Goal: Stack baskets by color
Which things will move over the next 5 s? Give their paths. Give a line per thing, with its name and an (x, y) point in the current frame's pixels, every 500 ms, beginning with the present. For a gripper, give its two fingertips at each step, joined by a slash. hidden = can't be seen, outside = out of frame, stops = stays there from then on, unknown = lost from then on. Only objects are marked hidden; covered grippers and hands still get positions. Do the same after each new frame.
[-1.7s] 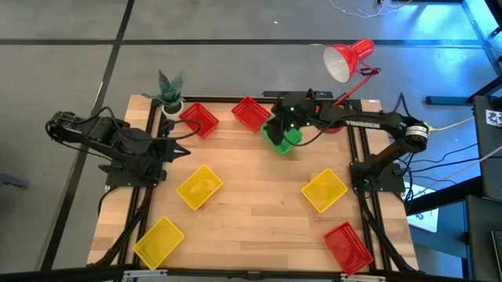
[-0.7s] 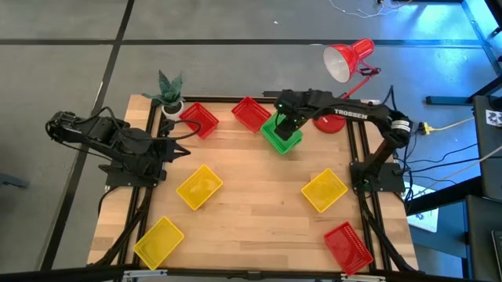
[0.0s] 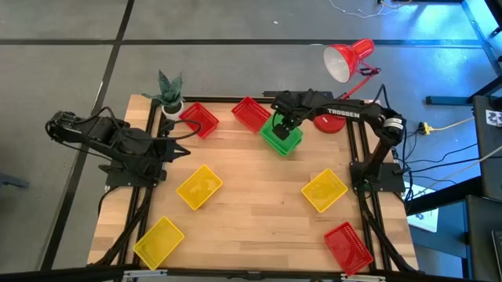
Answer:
green basket: (282, 137) (280, 137) (279, 137) (278, 137) (278, 137) (277, 138) (275, 139) (275, 139) (277, 138) (286, 132) (289, 129)
robot's right gripper: (288, 123)/(289, 123) (284, 122)/(284, 122) (286, 122)/(286, 122) (285, 122)/(287, 121) (285, 123)/(286, 123) (284, 128)/(285, 128) (279, 125)/(282, 123) (261, 134)/(263, 131) (249, 150)/(251, 147) (266, 136)/(269, 133) (265, 131)/(268, 128)

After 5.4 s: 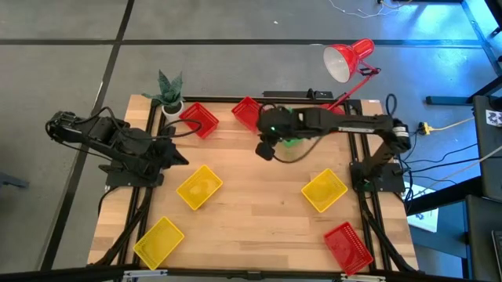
yellow basket: (199, 187) (199, 187) (199, 187) (199, 187) (199, 187) (200, 187) (200, 187) (203, 188) (216, 189) (229, 180) (238, 167)
robot's left gripper: (189, 163)/(189, 163) (191, 163)/(191, 165) (192, 163)/(192, 167) (189, 187)/(188, 192) (205, 194)/(205, 199) (210, 197)/(211, 201) (209, 195)/(210, 199) (208, 197)/(209, 201) (215, 196)/(215, 196) (228, 185)/(228, 185) (233, 176)/(233, 177)
robot's right gripper: (259, 135)/(261, 131) (254, 152)/(255, 147) (254, 160)/(255, 154) (257, 177)/(257, 171) (259, 176)/(259, 170) (259, 176)/(259, 170) (259, 176)/(259, 170) (259, 176)/(259, 170) (260, 175)/(260, 169) (267, 172)/(266, 166) (267, 172)/(266, 166)

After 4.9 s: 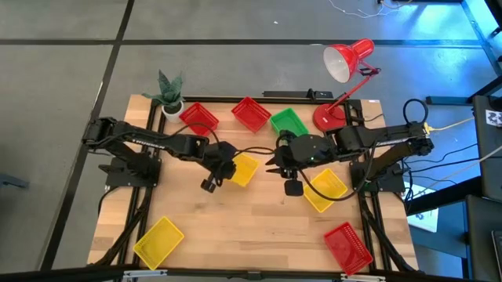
robot's left gripper: (232, 176)/(232, 177) (234, 178)/(234, 179) (239, 174)/(239, 175) (241, 173)/(240, 175) (235, 173)/(234, 176) (191, 200)/(190, 203) (175, 222)/(173, 225) (176, 229)/(174, 232) (177, 228)/(175, 232) (178, 227)/(176, 231) (175, 230)/(173, 234)

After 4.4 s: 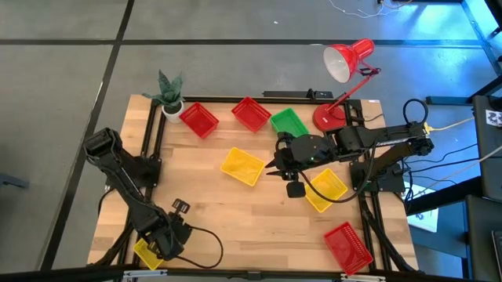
yellow basket: (158, 244) (157, 244) (156, 245) (169, 235) (190, 219) (211, 202) (243, 167) (245, 170) (246, 174) stops
robot's left gripper: (178, 227)/(177, 230) (175, 230)/(173, 234) (177, 229)/(175, 232) (177, 228)/(175, 231) (183, 221)/(183, 221) (209, 182)/(209, 182) (230, 152)/(230, 152) (233, 154)/(233, 154) (233, 158)/(236, 159) (233, 157)/(236, 160) (249, 152)/(251, 154)
robot's right gripper: (267, 174)/(266, 168) (267, 174)/(266, 168) (267, 174)/(266, 168) (267, 174)/(266, 168) (268, 175)/(267, 169) (284, 194)/(281, 188) (290, 196)/(286, 191) stops

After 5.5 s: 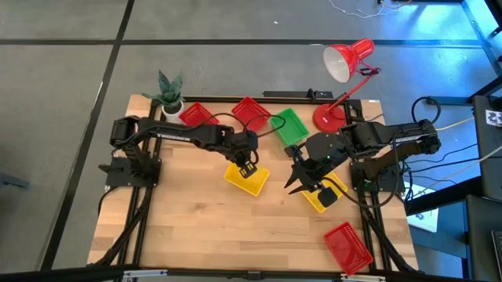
yellow basket: (325, 190) (325, 190) (325, 190) (325, 190) (325, 190) (325, 191) (326, 191) (319, 193) (274, 178) (253, 172) (257, 175)
robot's left gripper: (249, 160)/(249, 160) (250, 160)/(250, 160) (236, 147)/(236, 147) (225, 145)/(225, 145) (221, 148)/(221, 148) (221, 152)/(221, 152) (221, 152)/(221, 152) (221, 152)/(221, 152) (217, 152)/(217, 152) stops
robot's right gripper: (290, 194)/(286, 189) (289, 194)/(286, 189) (296, 189)/(295, 183) (305, 182)/(303, 178) (304, 185)/(303, 182) (318, 189)/(313, 183) (318, 185)/(314, 180) (309, 185)/(308, 184) (274, 165)/(274, 165) (253, 158)/(253, 158) (263, 163)/(263, 162)

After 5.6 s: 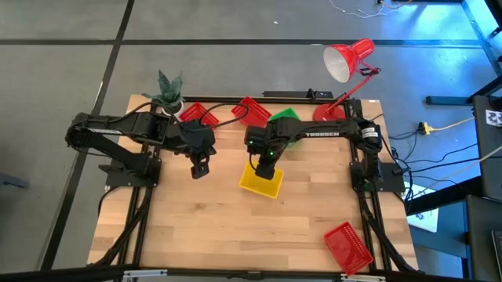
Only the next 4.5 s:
red basket: (199, 120) (199, 120) (199, 120) (199, 120) (199, 120) (199, 120) (199, 120) (217, 118) (234, 115) (252, 113)
robot's left gripper: (216, 152)/(216, 152) (208, 144)/(208, 144) (207, 139)/(208, 140) (205, 127)/(209, 131) (211, 123)/(213, 127) (212, 125)/(215, 128) (212, 128)/(215, 131) (216, 126)/(216, 126) (237, 112)/(237, 112) (256, 115)/(256, 115)
robot's right gripper: (264, 167)/(265, 164) (264, 157)/(264, 155) (266, 156)/(266, 153) (267, 155)/(267, 153) (271, 152)/(271, 149) (274, 149)/(274, 146) stops

